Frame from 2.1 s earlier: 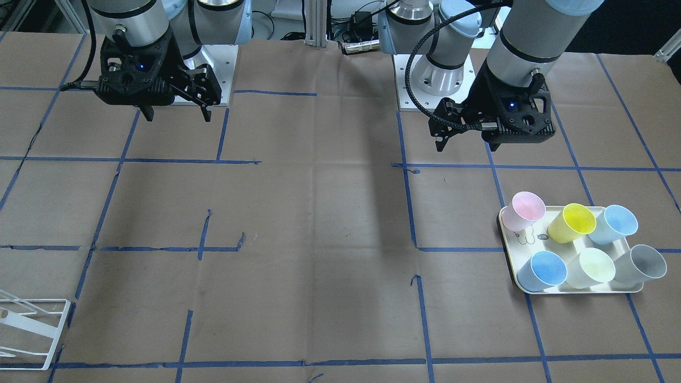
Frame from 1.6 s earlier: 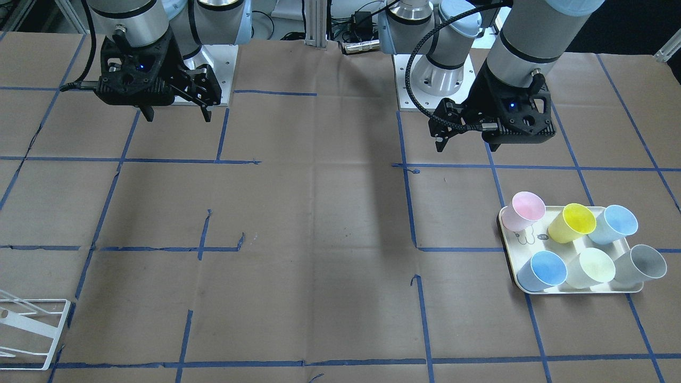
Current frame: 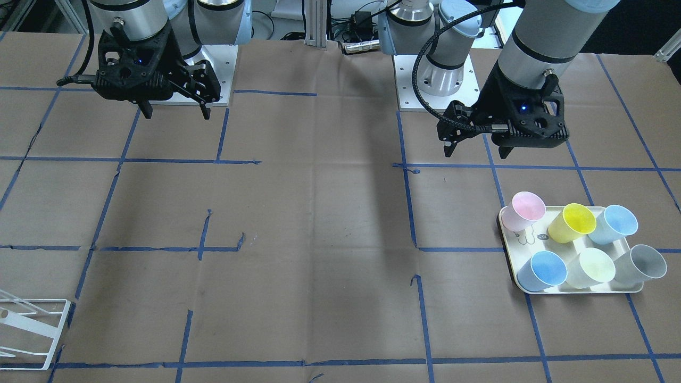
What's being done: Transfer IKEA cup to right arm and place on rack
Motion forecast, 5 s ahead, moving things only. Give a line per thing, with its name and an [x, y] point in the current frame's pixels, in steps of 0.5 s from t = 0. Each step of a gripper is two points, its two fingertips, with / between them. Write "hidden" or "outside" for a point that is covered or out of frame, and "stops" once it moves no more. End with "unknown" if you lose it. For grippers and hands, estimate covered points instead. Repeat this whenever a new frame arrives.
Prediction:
light blue cup: [542, 271] [542, 271] [542, 271] [542, 271] [542, 271] [542, 271] [542, 271] [542, 271] [542, 271] [552, 267] [566, 262]
robot's left gripper: [499, 156]/[449, 155] [530, 173]/[480, 170] [573, 207]/[524, 204] [594, 234]/[548, 230] [576, 254]/[533, 250] [560, 264]/[520, 261] [554, 270]/[514, 267] [554, 269]/[516, 267] [547, 270]/[518, 269] [536, 271]/[529, 270] [542, 267]/[541, 267]

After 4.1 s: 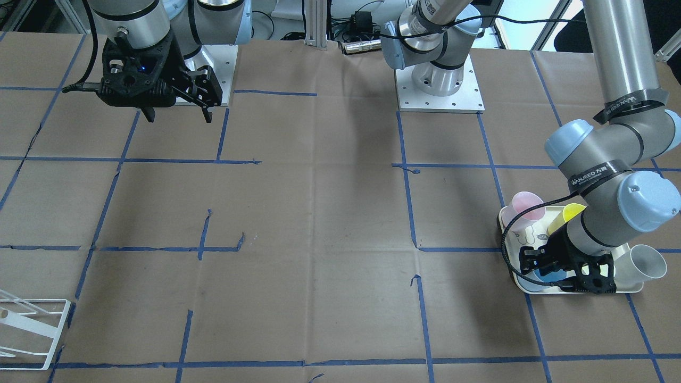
light blue cup: [542, 271] [555, 266] [569, 260] [582, 255] [569, 250] [542, 255] [504, 271] [462, 279] [425, 279] [396, 260] [379, 246]
robot's left gripper: [543, 270]/[521, 269] [536, 271]/[534, 270] [544, 264]/[543, 264] [568, 247]/[567, 247] [573, 236]/[572, 236] [531, 236]/[529, 236] [494, 253]/[493, 252] [456, 264]/[455, 263] [419, 262]/[418, 261] [387, 235]/[386, 234] [362, 203]/[361, 202]
robot's right gripper: [207, 120]/[155, 120] [208, 123]/[156, 123] [208, 124]/[156, 124] [208, 124]/[155, 124] [208, 125]/[156, 124] [209, 126]/[157, 126] [207, 124]/[155, 123] [209, 126]/[157, 125] [209, 127]/[157, 126] [208, 133]/[155, 133] [209, 164]/[156, 164]

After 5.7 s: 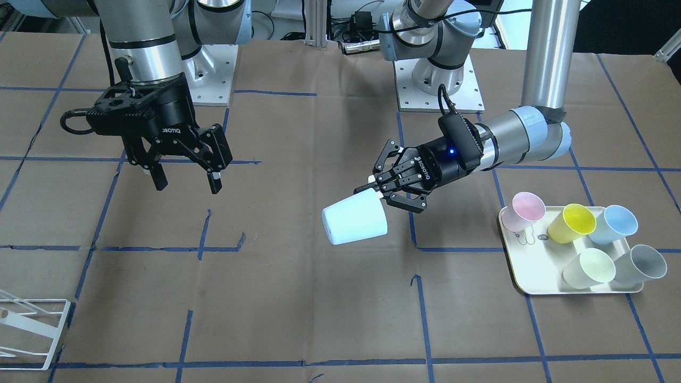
light blue cup: [354, 218] [337, 219] [324, 217] [321, 212] [321, 211] stops
robot's left gripper: [352, 196]/[352, 195] [327, 199]/[327, 198] [324, 193]/[323, 192] [323, 190]/[322, 189] [323, 189]/[323, 188] stops
robot's right gripper: [216, 194]/[168, 191] [247, 196]/[219, 195] [250, 208]/[240, 210] [260, 229]/[262, 226] [267, 223]/[272, 221] [274, 208]/[280, 213] [275, 210]/[281, 216] [283, 207]/[289, 212] [293, 210]/[297, 214] [308, 215]/[310, 219] [313, 216]/[315, 219]

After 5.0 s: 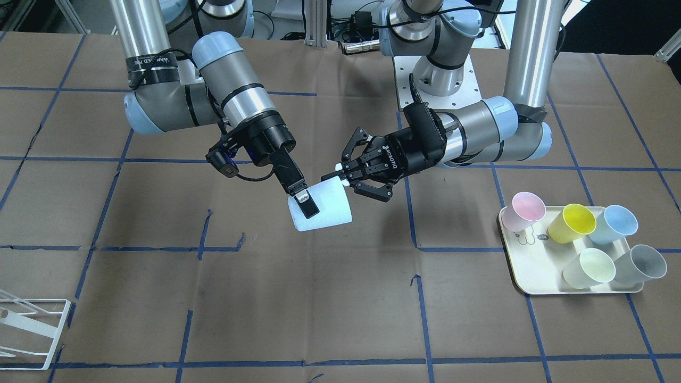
light blue cup: [320, 205] [322, 204] [323, 203] [323, 203] [322, 204] [250, 239] [200, 263] hidden hidden hidden hidden
robot's left gripper: [322, 184]/[322, 183] [322, 184]/[322, 183] [329, 194]/[321, 176] [370, 212]/[345, 162] [432, 231]/[399, 182] [462, 252]/[424, 213] [467, 262]/[421, 244] [481, 234]/[434, 232] [493, 191]/[446, 193] [495, 177]/[447, 177] [493, 168]/[444, 167]
robot's right gripper: [313, 216]/[315, 218] [317, 221]/[318, 222] [320, 220]/[321, 223] [321, 220]/[321, 223] [314, 224]/[314, 227] [262, 250]/[247, 260] [188, 278]/[158, 290] [89, 298]/[48, 308] outside outside outside

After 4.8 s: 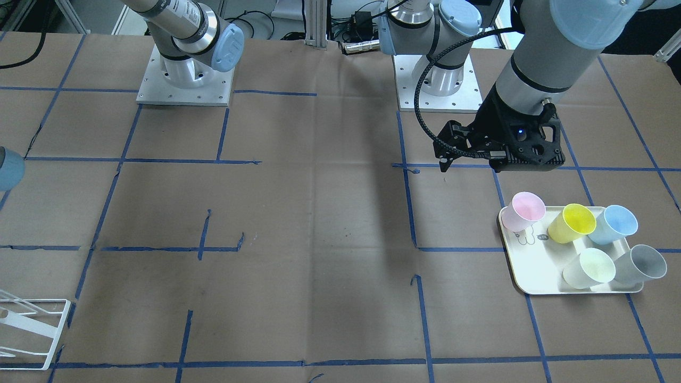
robot's left gripper: [493, 169]/[445, 169] [494, 166]/[445, 165] [494, 165]/[445, 164] [494, 164]/[445, 163] [493, 162]/[444, 162] [493, 162]/[445, 161] [503, 164]/[456, 161] [532, 165]/[489, 164] [543, 167]/[502, 167] [547, 185]/[507, 184] [535, 205]/[498, 204]
robot's right gripper: outside outside outside outside outside outside outside outside outside [39, 343]/outside [96, 331]/[52, 356]

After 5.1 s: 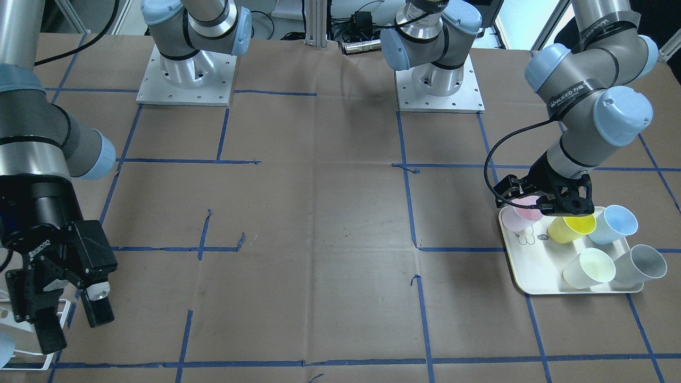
pink cup: [524, 211] [524, 211] [524, 211] [524, 211] [524, 211] [553, 213] [582, 215] [583, 227] [549, 252] [516, 276] [494, 293]
robot's left gripper: [532, 207]/[496, 206] [524, 210]/[489, 209] [527, 209]/[492, 208] [523, 209]/[497, 209] [513, 210]/[511, 210] [524, 209]/[523, 209] [563, 205]/[561, 205] [576, 217]/[575, 217] [539, 246]/[538, 246] [502, 264]/[500, 264] [469, 276]/[468, 275]
robot's right gripper: [123, 324]/[84, 350] [264, 280]/[227, 312] [286, 273]/[253, 302] [300, 274]/[274, 296] [299, 281]/[284, 294] [305, 285]/[294, 294] [304, 286]/[295, 297] [303, 285]/[295, 297] [295, 287]/[290, 298] [281, 283]/[280, 298] [257, 269]/[261, 286]

